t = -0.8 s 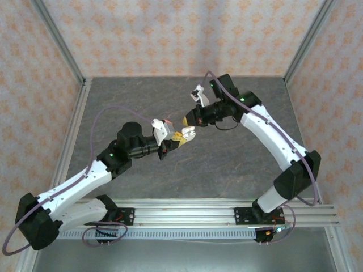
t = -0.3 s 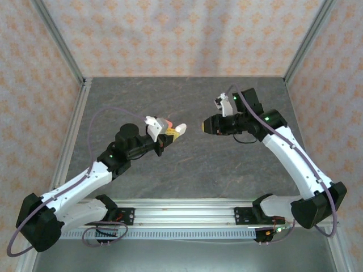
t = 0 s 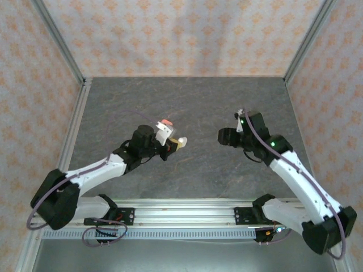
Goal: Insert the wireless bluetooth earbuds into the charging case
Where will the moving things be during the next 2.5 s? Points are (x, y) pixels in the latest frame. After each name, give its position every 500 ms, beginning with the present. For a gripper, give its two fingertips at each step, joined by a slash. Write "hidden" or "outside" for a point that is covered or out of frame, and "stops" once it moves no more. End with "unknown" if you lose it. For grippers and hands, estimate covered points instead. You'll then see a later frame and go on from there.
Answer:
white charging case: (182, 142) (176, 154) (174, 152) stops
robot's left gripper: (179, 143)/(179, 143) (175, 150)/(179, 154) (152, 126)/(169, 135) (115, 129)/(135, 130) (112, 129)/(131, 129) (112, 128)/(132, 127)
robot's right gripper: (221, 134)/(235, 135) (250, 131)/(272, 139) (261, 135)/(280, 145) (254, 128)/(273, 136) (253, 121)/(272, 128) (252, 122)/(271, 129)

